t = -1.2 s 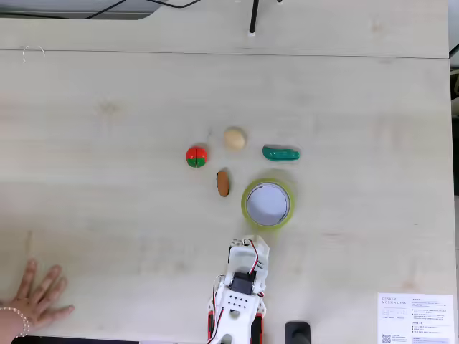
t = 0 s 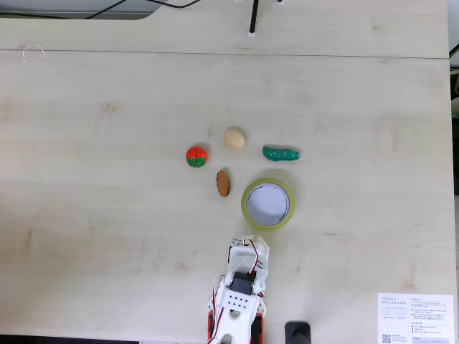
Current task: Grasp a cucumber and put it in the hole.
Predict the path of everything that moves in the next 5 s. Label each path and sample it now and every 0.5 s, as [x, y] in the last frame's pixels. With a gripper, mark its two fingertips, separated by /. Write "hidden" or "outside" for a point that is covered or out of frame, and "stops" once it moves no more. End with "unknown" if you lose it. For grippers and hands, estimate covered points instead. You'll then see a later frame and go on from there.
gripper: [259, 240]/[259, 240] [259, 240]/[259, 240] [260, 237]/[260, 237] [264, 224]/[264, 224] [270, 205]/[270, 205] [284, 158]/[284, 158] [284, 153]/[284, 153] [277, 156]/[275, 158] [278, 153]/[269, 158] [279, 148]/[269, 155] [283, 153]/[274, 158]

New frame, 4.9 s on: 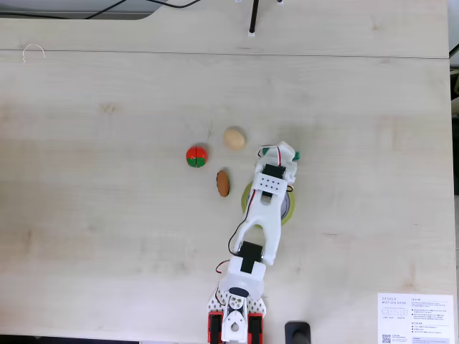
green toy cucumber: [281, 153] [282, 154] [281, 155] [280, 155] [279, 154] [278, 153] [271, 171] [263, 188] [261, 195] stops
gripper: [282, 153]/[273, 159] [284, 156]/[278, 160] [284, 155]/[279, 158] [284, 154]/[280, 157] [286, 151]/[281, 153] [287, 150]/[282, 152] [278, 182]/[272, 182] [274, 195]/[267, 193] [276, 188]/[237, 178] [274, 195]/[238, 185] [270, 209]/[255, 205]

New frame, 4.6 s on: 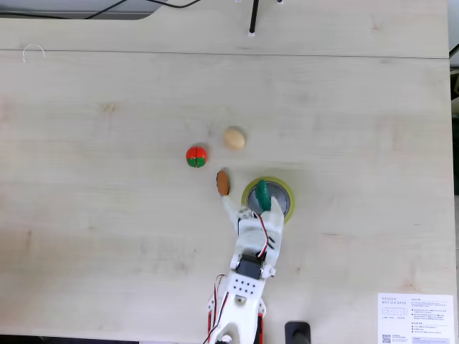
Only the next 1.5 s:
gripper: [273, 198]/[242, 190] [269, 212]/[258, 209] [262, 233]/[262, 233] [260, 242]/[259, 242]

